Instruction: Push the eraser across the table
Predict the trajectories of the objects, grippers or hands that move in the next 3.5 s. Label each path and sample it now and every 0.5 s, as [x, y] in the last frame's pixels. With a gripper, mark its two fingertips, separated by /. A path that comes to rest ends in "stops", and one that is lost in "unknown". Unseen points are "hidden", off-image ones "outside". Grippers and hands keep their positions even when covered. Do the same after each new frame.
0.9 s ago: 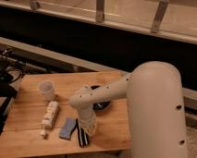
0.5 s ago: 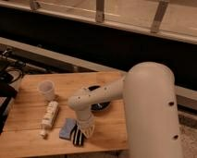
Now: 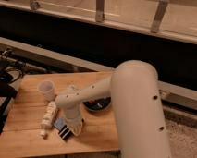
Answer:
black eraser with white stripes: [71, 128] [69, 127] [66, 126] [64, 126] [62, 125] stops
blue sponge: [63, 122] [62, 120] [60, 118] [58, 118] [55, 117] [54, 117] stops
white bottle: [50, 117] [48, 117] [46, 116] [44, 116] [42, 116] stops
robot's right gripper: [75, 133]/[76, 132] [68, 130]/[69, 129] [72, 126]/[73, 126] [69, 127]/[70, 126] [65, 126]/[66, 125] [64, 126]/[65, 125] [64, 125]/[65, 124] [64, 124]/[65, 123]

